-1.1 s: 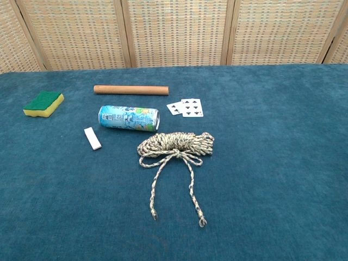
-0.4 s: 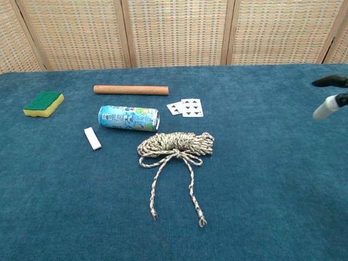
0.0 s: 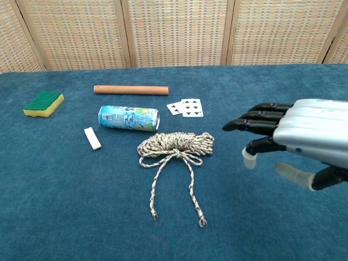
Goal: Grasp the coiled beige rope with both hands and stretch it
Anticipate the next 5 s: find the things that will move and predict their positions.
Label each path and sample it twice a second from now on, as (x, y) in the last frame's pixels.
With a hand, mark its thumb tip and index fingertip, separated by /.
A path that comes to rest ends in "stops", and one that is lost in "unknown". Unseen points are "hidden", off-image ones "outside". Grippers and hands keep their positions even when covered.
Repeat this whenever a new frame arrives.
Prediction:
left robot hand: outside outside outside outside outside outside outside outside outside (36, 193)/(80, 127) (111, 193)/(137, 170)
right robot hand: (278, 167)/(251, 166) (219, 210)/(201, 212) (211, 218)/(200, 220) (233, 201)/(222, 202) (249, 193)/(230, 181) (240, 202)/(223, 186) (230, 202)/(220, 190) (228, 199)/(222, 192) (229, 186)/(227, 182) (235, 162)/(232, 158) (233, 160)/(230, 157)

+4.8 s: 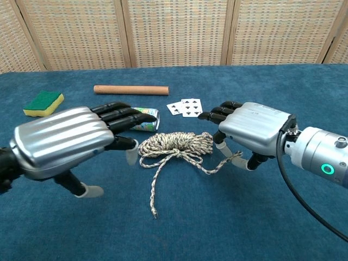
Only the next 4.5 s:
coiled beige rope: (177, 148) (177, 148) (177, 148) (177, 148) (177, 148) (177, 148) (177, 148) (176, 146) (175, 143) (165, 146)
left robot hand: (102, 191)/(132, 163) (121, 196)/(143, 178) (137, 202)/(152, 192) (145, 207)/(155, 201) (149, 208)/(157, 204) (152, 209)/(158, 206) (148, 204)/(152, 201) (107, 165)/(112, 162) (42, 136)/(46, 132) (18, 136)/(22, 133)
right robot hand: (233, 160)/(231, 157) (232, 160)/(229, 157) (232, 162)/(229, 158) (233, 163)/(230, 159) (233, 164)/(230, 160) (233, 165)/(230, 161) (236, 163)/(233, 160) (250, 147)/(247, 143) (298, 127)/(296, 123) (323, 127)/(320, 123)

